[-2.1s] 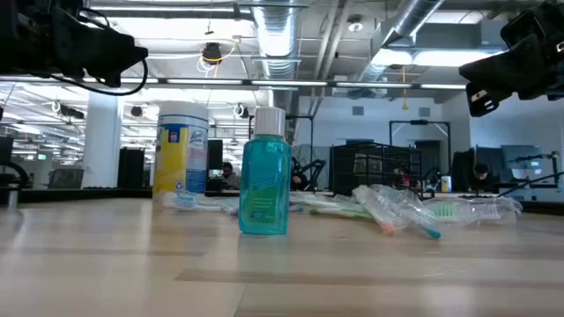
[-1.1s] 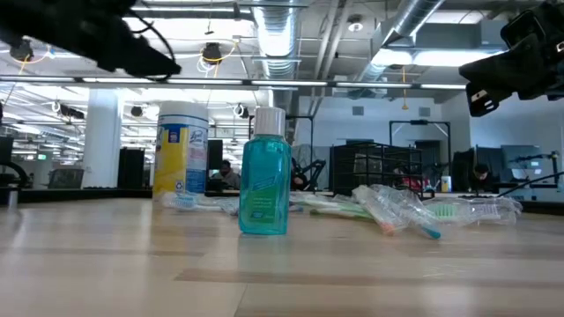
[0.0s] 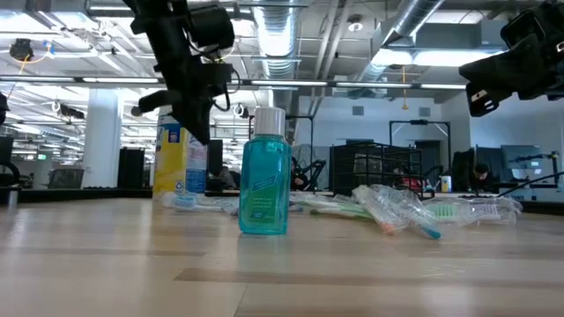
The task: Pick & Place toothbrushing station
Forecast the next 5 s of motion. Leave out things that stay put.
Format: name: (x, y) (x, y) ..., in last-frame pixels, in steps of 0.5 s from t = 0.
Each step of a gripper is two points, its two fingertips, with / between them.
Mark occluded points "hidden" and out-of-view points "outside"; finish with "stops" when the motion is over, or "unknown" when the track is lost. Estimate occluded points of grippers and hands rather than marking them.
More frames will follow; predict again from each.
wrapped teal toothbrush: (220, 203) (220, 203) (220, 203) (220, 203) (220, 203) (220, 203) (220, 203) (219, 202) (218, 201) (215, 189) (223, 168)
small teal toothpaste tube: (181, 199) (181, 199) (181, 199) (181, 199) (180, 199) (178, 199) (175, 199) (173, 199) (171, 199) (161, 199) (160, 199)
robot's left gripper: (206, 145)/(205, 145) (206, 160)/(203, 162) (204, 170)/(194, 175) (212, 175)/(203, 181) (206, 195)/(196, 202) (201, 194)/(191, 200) (195, 198)/(185, 203) (184, 203)/(174, 208) (179, 205)/(175, 207) (183, 180)/(181, 181) (193, 154)/(192, 154)
robot's right gripper: (461, 72)/(461, 72) (461, 72)/(461, 72) (461, 72)/(461, 72) (461, 72)/(461, 72) (461, 73)/(461, 73) (461, 73)/(461, 73) (461, 73)/(461, 73) (461, 73)/(461, 73) (461, 73)/(461, 73) (448, 66)/(448, 66) (422, 51)/(422, 51)

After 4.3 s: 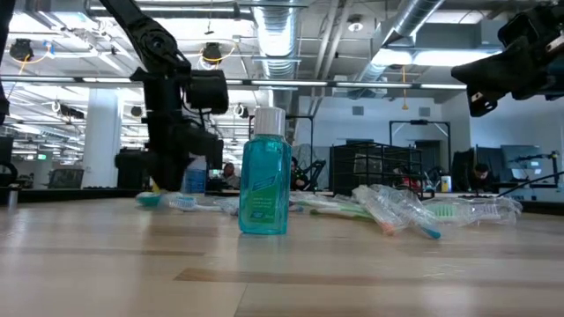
wrapped teal toothbrush: (212, 197) (220, 176) (228, 156) (243, 129) (260, 102) (270, 84) (270, 82) (246, 55) (243, 66) stops
robot's left gripper: (176, 195)/(173, 197) (191, 160)/(190, 160) (195, 146)/(195, 146) (206, 112)/(206, 112) (233, 61)/(233, 62) (233, 51)/(232, 53) stops
robot's right gripper: (452, 73)/(452, 73) (438, 57)/(438, 57) (386, 53)/(386, 53) (346, 50)/(346, 50) (320, 47)/(320, 47) (277, 44)/(273, 54) (253, 51)/(247, 67) (246, 43)/(241, 57) (244, 52)/(241, 66) (244, 49)/(240, 64) (242, 46)/(239, 62)

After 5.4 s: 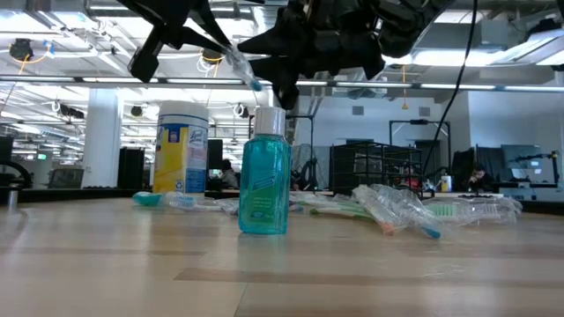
wrapped teal toothbrush: (241, 67) (242, 75) (237, 92) (229, 108) (231, 110) (252, 98) (293, 88) (335, 83) (369, 92) (385, 105) (388, 115)
robot's left gripper: (233, 50)/(231, 52) (233, 50)/(231, 52) (233, 50)/(231, 52) (233, 49)/(231, 52) (229, 38)/(228, 40) (219, 12)/(219, 14) (227, 9)/(227, 10) (238, 22)/(238, 23) (246, 28)/(246, 28) stops
robot's right gripper: (239, 49)/(237, 65) (238, 55)/(237, 68) (239, 66)/(239, 67) (238, 67)/(238, 67) (239, 69)/(239, 69) (259, 56)/(259, 56) (294, 50)/(294, 50) (336, 45)/(336, 45) (375, 58)/(375, 58) (389, 78)/(389, 78) (386, 88)/(386, 88)

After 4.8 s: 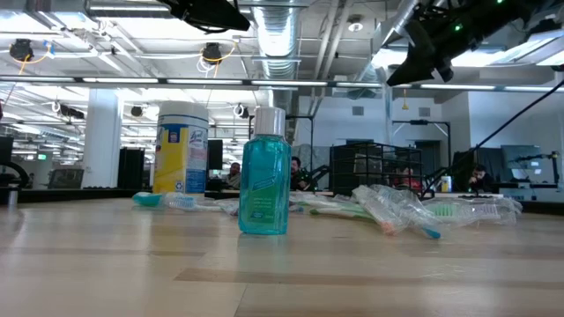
wrapped teal toothbrush: (389, 113) (387, 119) (390, 134) (391, 149) stops
robot's left gripper: (249, 27)/(249, 27) (248, 28)/(248, 27) (243, 46)/(243, 46) (244, 45)/(244, 45) (244, 45)/(244, 45) (244, 45)/(244, 45) (244, 45)/(244, 45) (241, 51)/(241, 50) (207, 100)/(206, 100) (172, 159)/(169, 162) (161, 180)/(155, 184)
robot's right gripper: (388, 84)/(388, 84) (386, 89)/(386, 89) (391, 111)/(391, 111) (394, 131)/(394, 131) (394, 130)/(394, 130) (391, 126)/(395, 129) (401, 128)/(406, 131) (407, 113)/(410, 117) (402, 83)/(402, 89) (388, 91)/(389, 96) (380, 93)/(381, 97)

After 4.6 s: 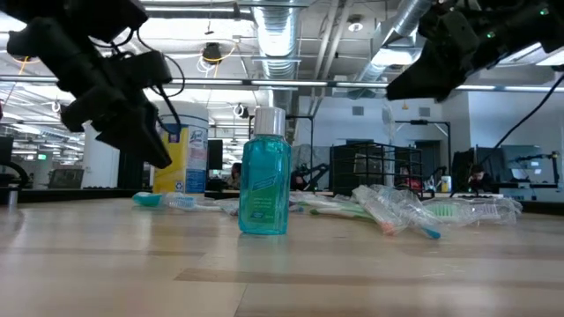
wrapped blue and white toothbrush: (231, 205) (231, 205) (231, 205) (231, 205) (233, 201) (236, 190) (238, 160) (249, 129) (270, 106) (292, 82) (309, 63)
robot's left gripper: (169, 165)/(164, 168) (159, 185)/(153, 189) (163, 203)/(157, 209) (168, 204)/(165, 209) (166, 207)/(166, 207) (173, 176)/(173, 176) (194, 122)/(194, 122) (227, 52)/(227, 52) (257, 21)/(257, 21) (285, 5)/(285, 5) (285, 6)/(285, 6)
robot's right gripper: (385, 91)/(386, 97) (380, 92)/(381, 97) (380, 92)/(381, 97) (380, 92)/(381, 97) (380, 92)/(381, 97) (380, 92)/(381, 97) (377, 85)/(377, 91) (373, 74)/(373, 80) (369, 53)/(367, 60) (336, 42)/(335, 50) (308, 35)/(308, 42)

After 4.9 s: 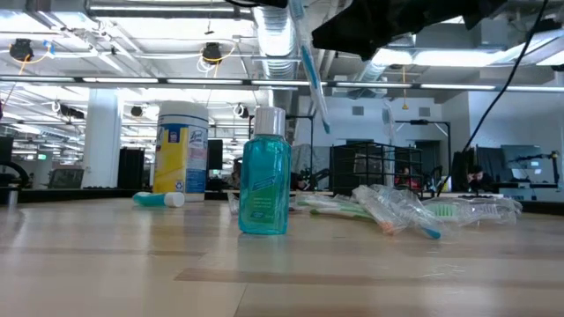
wrapped blue and white toothbrush: (308, 63) (309, 63) (310, 62) (307, 64) (292, 73) (299, 74) (299, 74) (302, 71) (324, 74) (360, 79) (389, 85)
robot's left gripper: (286, 5)/(286, 5) (284, 8)/(284, 8) (284, 8)/(284, 8) (284, 8)/(284, 8) (284, 8)/(284, 8) (283, 9)/(283, 9) (284, 8)/(284, 8) (277, 1)/(278, 0) (265, 15)/(265, 15) (262, 29)/(262, 28) (263, 27)/(263, 26)
robot's right gripper: (312, 36)/(312, 43) (308, 26)/(306, 34) (305, 28)/(304, 36) (299, 25)/(299, 33) (283, 33)/(283, 40) (279, 36)/(280, 42) (279, 38)/(279, 39) (279, 39)/(279, 39) (305, 42)/(305, 42) (344, 48)/(344, 48) (376, 59)/(376, 59)

